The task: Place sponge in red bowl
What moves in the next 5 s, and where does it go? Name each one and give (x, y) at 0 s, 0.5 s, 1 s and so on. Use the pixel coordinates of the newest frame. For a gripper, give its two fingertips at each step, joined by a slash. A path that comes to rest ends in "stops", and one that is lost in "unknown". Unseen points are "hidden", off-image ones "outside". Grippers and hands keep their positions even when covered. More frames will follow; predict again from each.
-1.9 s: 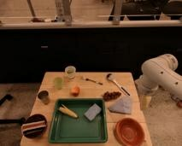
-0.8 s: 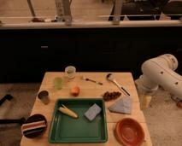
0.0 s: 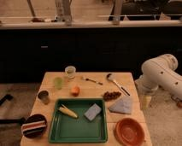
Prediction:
robot's right gripper: (142, 108)/(135, 84) (142, 108)/(135, 84) (136, 112)/(125, 87) (118, 114)/(106, 90) (117, 114)/(104, 90) (115, 116)/(103, 93) (104, 121)/(91, 100) (99, 124)/(85, 103) (95, 125)/(81, 106) (95, 126)/(83, 107) (96, 127)/(84, 108)

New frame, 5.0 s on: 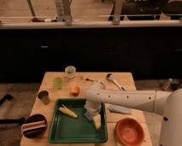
blue sponge: (93, 112) (93, 113) (93, 114) (93, 113) (94, 110) (96, 108) (95, 107) (97, 107) (104, 107) (114, 110) (118, 115)
robot's right gripper: (96, 127)/(84, 108) (94, 124)/(86, 113) (90, 120)/(89, 117) (87, 117)/(86, 116) (86, 114)/(86, 113) (92, 109)/(92, 108) (91, 110)/(90, 109) (93, 109)/(92, 108) (101, 108)/(100, 107) (110, 111)/(109, 110) (123, 116)/(122, 115)

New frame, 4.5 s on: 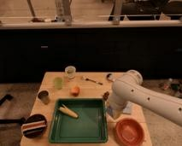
blue sponge: (114, 110) (118, 115) (122, 120) (126, 124) (128, 126) (129, 128) (129, 128) (129, 128) (128, 130) (127, 131) (127, 131)
robot's right gripper: (110, 111)/(109, 110) (123, 116)/(122, 115) (123, 124)/(122, 122) (123, 125)/(122, 124) (124, 127)/(123, 126) (126, 130)/(125, 128) (131, 136)/(120, 123) (134, 139)/(118, 119) stops

